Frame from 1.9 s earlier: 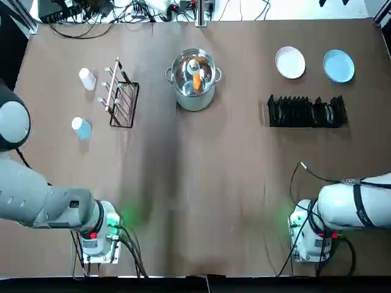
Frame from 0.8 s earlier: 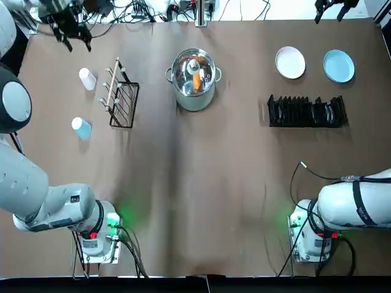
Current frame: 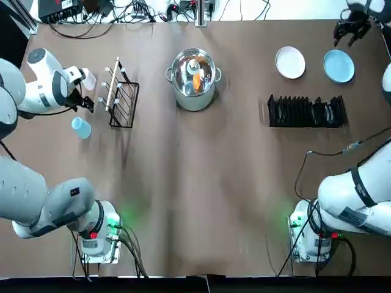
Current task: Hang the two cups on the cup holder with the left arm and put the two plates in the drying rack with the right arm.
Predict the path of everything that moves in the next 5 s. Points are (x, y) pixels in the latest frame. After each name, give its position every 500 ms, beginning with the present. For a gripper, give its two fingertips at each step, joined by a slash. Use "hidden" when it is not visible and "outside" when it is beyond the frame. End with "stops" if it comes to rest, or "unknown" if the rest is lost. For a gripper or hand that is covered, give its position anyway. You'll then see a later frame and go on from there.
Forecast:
light blue cup: (81, 128) (81, 128) (82, 127) (82, 127) (78, 114) (79, 88) (89, 78) (96, 78) (100, 80) (102, 83) (104, 87)
light blue plate: (339, 66) (339, 66) (339, 66) (339, 66) (339, 66) (337, 67) (335, 56) (339, 59) (348, 76) (349, 90) (341, 97)
left gripper: (76, 111)/(93, 112) (74, 116)/(91, 117) (74, 120)/(89, 121) (75, 121)/(88, 123) (70, 108)/(83, 111) (70, 81)/(85, 83) (78, 73)/(94, 72) (85, 75)/(101, 72) (90, 77)/(105, 74) (94, 81)/(109, 77) (97, 85)/(110, 81)
right gripper: (335, 46)/(349, 47) (344, 60)/(355, 61) (349, 69)/(358, 71) (348, 74)/(356, 76) (348, 77)/(353, 78) (349, 73)/(351, 74) (350, 54)/(352, 55) (353, 50)/(355, 50) (358, 59)/(360, 59) (356, 71)/(359, 72) (348, 79)/(350, 80)

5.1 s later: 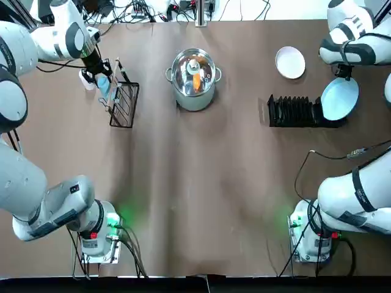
white cup: (87, 79) (87, 79) (87, 79) (87, 79) (87, 79) (88, 73) (90, 64) (91, 56) (98, 58) (105, 61) (106, 66)
light blue plate: (340, 98) (337, 102) (335, 105) stops
white plate: (290, 62) (290, 62) (290, 62) (290, 62) (290, 62) (290, 61) (291, 60) (291, 59) (310, 67) (328, 76) (326, 86)
left gripper: (97, 86)/(111, 82) (86, 77)/(101, 74) (75, 67)/(91, 67) (71, 69)/(87, 71) (75, 75)/(90, 78) (79, 72)/(93, 74) (81, 64)/(95, 63) (84, 56)/(97, 53) (91, 59)/(104, 55) (98, 62)/(111, 58) (99, 67)/(112, 63)
right gripper: (346, 80)/(349, 81) (340, 82)/(344, 83) (334, 85)/(339, 85) (327, 74)/(335, 70) (310, 66)/(319, 64) (302, 64)/(310, 64) (304, 61)/(309, 62) (305, 59)/(307, 59) (324, 60)/(326, 61) (342, 63)/(344, 63) (338, 71)/(340, 71)

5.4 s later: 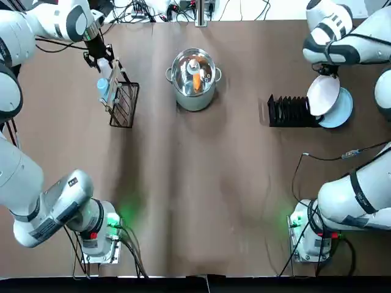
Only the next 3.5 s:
white plate: (323, 95) (322, 99) (321, 103) stops
left gripper: (100, 71)/(112, 68) (98, 67)/(112, 63) (96, 63)/(112, 59) (95, 60)/(112, 56) outside outside outside outside
right gripper: (334, 78)/(336, 78) (330, 80)/(334, 80) (326, 83)/(332, 83) (322, 79)/(329, 79) (318, 63)/(326, 62) (314, 47)/(322, 46) (313, 28)/(335, 24) (315, 20)/(338, 17)

